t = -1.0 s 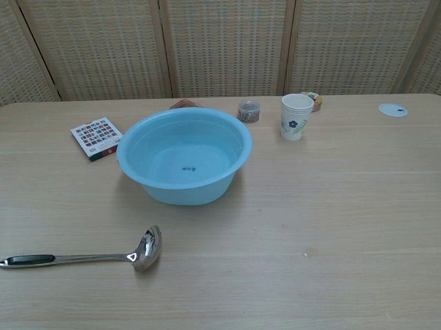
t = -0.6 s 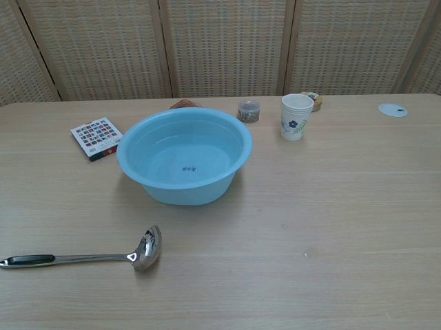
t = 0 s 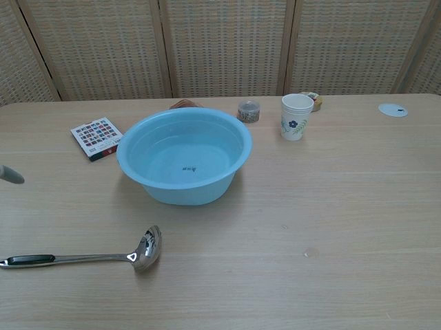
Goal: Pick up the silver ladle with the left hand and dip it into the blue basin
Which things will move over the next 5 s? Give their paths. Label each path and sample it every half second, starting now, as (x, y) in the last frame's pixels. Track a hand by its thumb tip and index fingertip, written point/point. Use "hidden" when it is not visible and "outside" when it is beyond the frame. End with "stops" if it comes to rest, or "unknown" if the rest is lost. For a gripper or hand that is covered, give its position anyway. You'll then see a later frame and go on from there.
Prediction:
silver ladle: (88, 256) (88, 256) (88, 256) (88, 256) (89, 259) (91, 248) (95, 208) (114, 157) (142, 111) (151, 111) (164, 133)
left robot hand: (0, 230)/(23, 181) (6, 272)/(37, 230) (23, 274)/(42, 247) (40, 272)/(53, 252) (45, 268)/(56, 255) (48, 250)/(55, 239) (46, 208)/(53, 197) (62, 154)/(68, 142) (91, 100)/(98, 90) (107, 93)/(114, 87) (128, 108)/(134, 103)

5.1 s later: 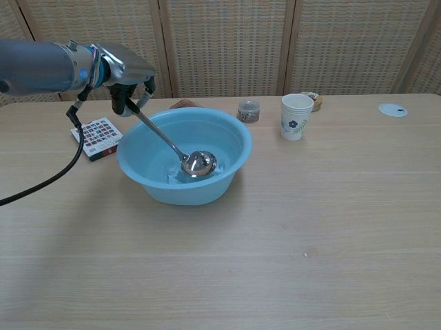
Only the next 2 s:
silver ladle: (166, 137) (170, 143) (172, 139) (171, 126) (167, 109)
left robot hand: (132, 111)/(139, 107) (140, 117)/(145, 113) (142, 114)/(148, 109) (138, 102)/(144, 96) (130, 87)/(137, 81)

